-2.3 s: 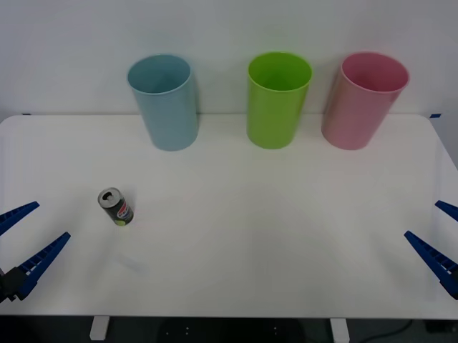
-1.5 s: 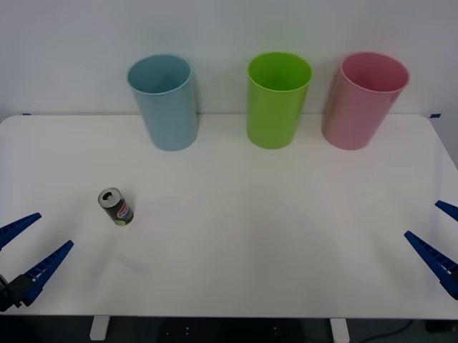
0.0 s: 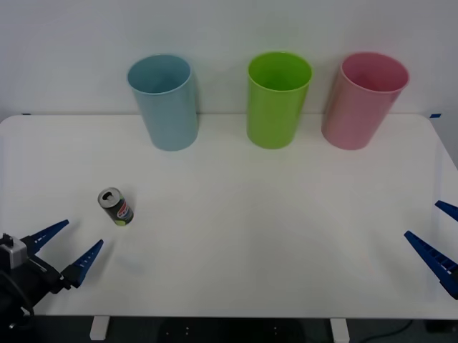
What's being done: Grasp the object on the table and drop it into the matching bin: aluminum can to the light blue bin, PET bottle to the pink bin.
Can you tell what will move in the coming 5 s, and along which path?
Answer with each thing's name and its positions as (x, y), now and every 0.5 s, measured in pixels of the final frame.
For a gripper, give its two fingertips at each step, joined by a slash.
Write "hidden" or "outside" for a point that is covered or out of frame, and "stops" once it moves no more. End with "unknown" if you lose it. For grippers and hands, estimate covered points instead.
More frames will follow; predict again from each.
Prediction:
black Pepsi can: (116, 207) (116, 207) (116, 207) (116, 207) (116, 207) (117, 207) (114, 206) (103, 202) (92, 198) (75, 179) (70, 135)
robot's left gripper: (98, 241)/(66, 223) (111, 230)/(79, 214) (120, 219)/(89, 204) (130, 210)/(100, 195) (141, 205)/(110, 190) (142, 204)/(115, 191) (131, 199)/(127, 197) (123, 201)/(121, 200) (107, 199)/(104, 198) (84, 170)/(82, 169) (82, 126)/(80, 125)

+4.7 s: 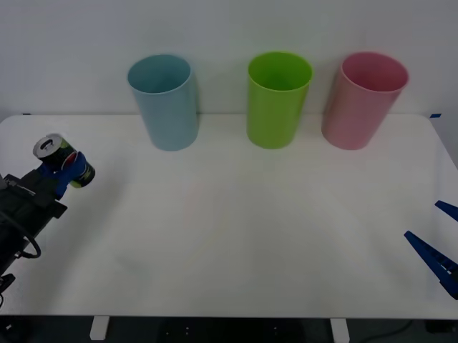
black Pepsi can: (64, 161) (75, 112) (90, 73) (116, 52) (135, 37) (144, 30) (144, 29) hidden hidden hidden hidden
robot's left gripper: (76, 151)/(74, 150) (86, 102)/(84, 102) (100, 63)/(98, 63) (125, 42)/(123, 42) (145, 30)/(143, 29) (150, 23)/(147, 23) (157, 23)/(140, 21) (168, 24)/(132, 22) (163, 32)/(129, 31) (134, 52)/(103, 50) (93, 89)/(61, 83)

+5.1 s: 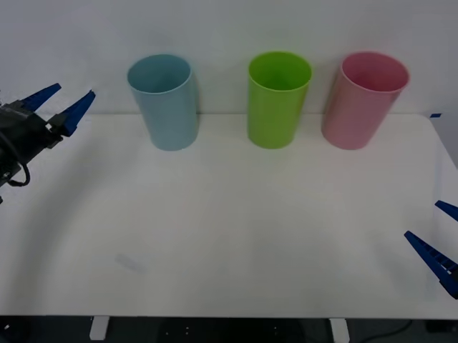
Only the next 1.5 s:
robot's left gripper: (88, 94)/(56, 87) (53, 148)/(21, 131) (38, 196)/(5, 171) (30, 219)/outside

